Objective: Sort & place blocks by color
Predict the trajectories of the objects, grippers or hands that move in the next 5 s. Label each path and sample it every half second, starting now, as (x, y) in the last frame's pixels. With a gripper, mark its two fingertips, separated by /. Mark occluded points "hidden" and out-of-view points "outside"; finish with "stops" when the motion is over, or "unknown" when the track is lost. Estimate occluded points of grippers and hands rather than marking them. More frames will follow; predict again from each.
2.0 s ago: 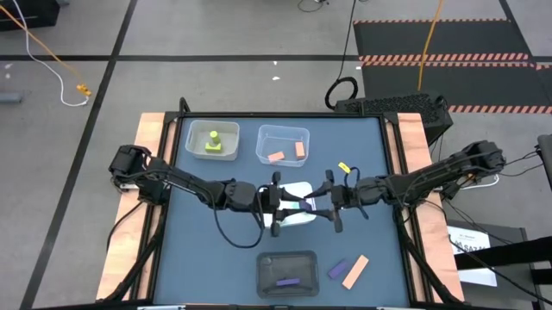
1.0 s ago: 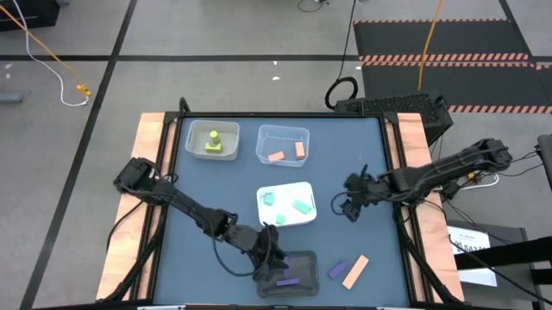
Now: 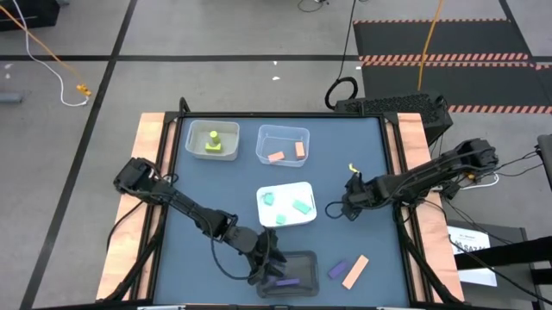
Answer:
small lime green cylinder: hidden hidden (329, 175) (313, 158) (312, 156) (312, 154) (311, 152) (310, 143) (284, 130) hidden hidden
robot's left gripper: (286, 263)/(283, 276) (290, 255)/(287, 268) (299, 235)/(297, 247) (309, 219)/(306, 233) (306, 168)/(312, 182) (309, 147)/(317, 159) (314, 150)/(316, 152) (311, 143)/(312, 146) (285, 129)/(287, 131) (227, 140)/(229, 142) (218, 146)/(221, 148)
robot's right gripper: (352, 203)/(360, 196) (353, 201)/(356, 198) (321, 181)/(324, 176) (312, 158)/(315, 153) (312, 158)/(315, 152) (313, 155)/(315, 150) (312, 156)/(314, 150) (331, 139)/(339, 130) (315, 171)/(319, 160) (327, 216)/(329, 207) (334, 227)/(335, 218)

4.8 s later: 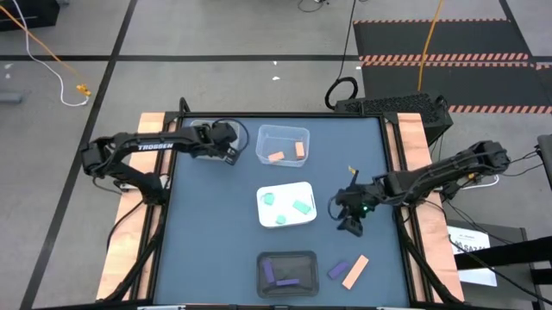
purple rectangular block: (338, 269) (338, 269) (338, 269) (338, 269) hidden hidden hidden (323, 226) (311, 199) (300, 172) (294, 161)
light grey plastic bin: (212, 140) (212, 140) (213, 140) (215, 142) (218, 147) (220, 151) (221, 154) stops
robot's left gripper: (222, 145)/(224, 147) (218, 145)/(221, 147) (219, 148)/(223, 150) (223, 153)/(226, 155) (227, 161)/(230, 163) (229, 166)/(232, 169) (226, 160)/(229, 163) (224, 149)/(227, 151) (258, 155)/(259, 158) (271, 172)/(270, 177) (278, 169)/(278, 175)
robot's right gripper: (337, 228)/(338, 220) (335, 232)/(334, 222) (329, 243)/(326, 231) (332, 276)/(327, 264) (337, 278)/(332, 265) (338, 268)/(336, 265) (330, 247)/(329, 242) (320, 227)/(320, 222) (303, 179)/(304, 174) (297, 158)/(299, 153) (291, 165)/(292, 161)

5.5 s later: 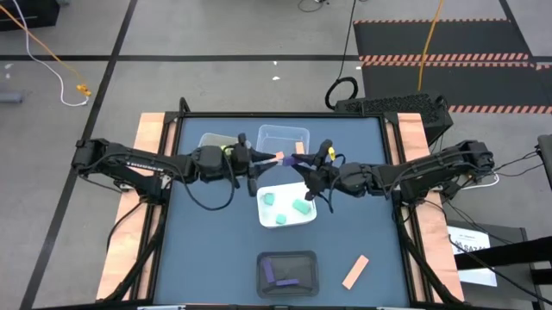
purple rectangular block: (292, 160) (292, 160) (292, 159) (282, 158) (281, 153) (282, 151) (282, 145) (280, 154) (275, 205) (274, 257) (272, 271)
robot's left gripper: (276, 157)/(278, 162) (275, 152)/(277, 157) (277, 155)/(279, 164) (278, 148)/(282, 164) (279, 143)/(285, 155) (283, 149)/(284, 151) (283, 148)/(284, 150) (276, 141)/(278, 143) (277, 207)/(277, 209) (270, 260)/(270, 262) (271, 267)/(271, 271)
robot's right gripper: (292, 160)/(293, 156) (292, 161)/(293, 156) (292, 160)/(293, 156) (283, 155)/(284, 152) (283, 150)/(284, 147) (282, 152)/(284, 148) (290, 149)/(297, 140) (288, 182)/(295, 171) (301, 268)/(298, 254) (344, 283)/(344, 271) (356, 272)/(354, 260)

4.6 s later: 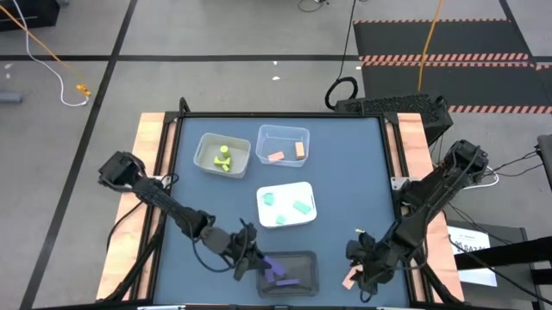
long peach block: (355, 272) (355, 272) (355, 273) (354, 273) (350, 270) (338, 238) (320, 174) (306, 147) (297, 135) (291, 130) (288, 134)
robot's left gripper: (271, 265)/(271, 266) (271, 266)/(271, 272) (271, 266)/(270, 275) (277, 254)/(277, 262) (280, 252)/(279, 260) (285, 247)/(280, 257) (294, 219)/(290, 231) (295, 211)/(293, 222) stops
robot's right gripper: (351, 280)/(351, 269) (355, 274)/(352, 262) (359, 287)/(351, 275) (359, 279)/(351, 268) (357, 271)/(354, 266) (338, 251)/(336, 245) (326, 171)/(330, 165) (307, 148)/(310, 142) (295, 139)/(298, 134) (290, 135)/(294, 130) (289, 136)/(295, 130)

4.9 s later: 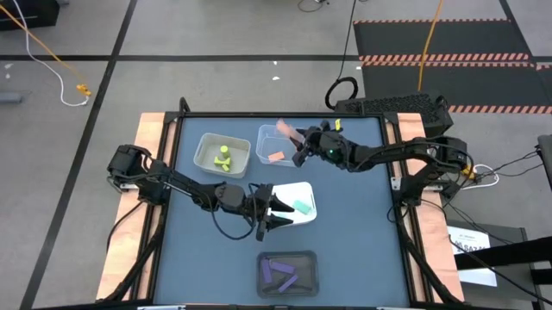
long peach block: (290, 132) (279, 143) stops
robot's left gripper: (294, 211)/(293, 222) (294, 209)/(293, 220) (274, 183)/(275, 194) (241, 172)/(242, 183) (214, 170)/(216, 180) (219, 182)/(219, 192) (223, 189)/(222, 199) (223, 189)/(222, 200) (221, 185)/(220, 195) (213, 159)/(214, 168) (201, 138)/(205, 145)
robot's right gripper: (290, 135)/(295, 129) (290, 139)/(297, 130) (308, 154)/(314, 144) (320, 169)/(325, 159) (326, 182)/(328, 171) (329, 186)/(331, 175) (329, 186)/(332, 176) (329, 186)/(332, 176) (331, 183)/(334, 173) (348, 167)/(349, 157) (372, 139)/(375, 131)

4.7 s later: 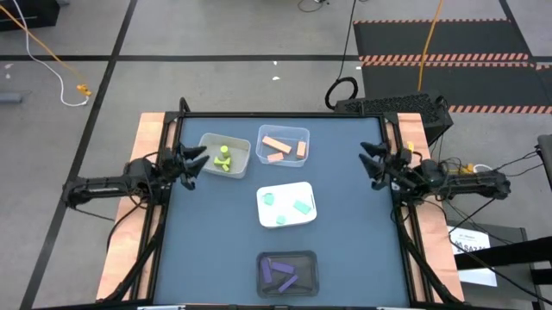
robot's left gripper: (208, 149)/(210, 157) (197, 132)/(202, 138) (187, 122)/(194, 127) (176, 115)/(183, 118) stops
robot's right gripper: (357, 156)/(359, 147) (381, 130)/(385, 123) (398, 113)/(406, 110) (418, 105)/(428, 106) stops

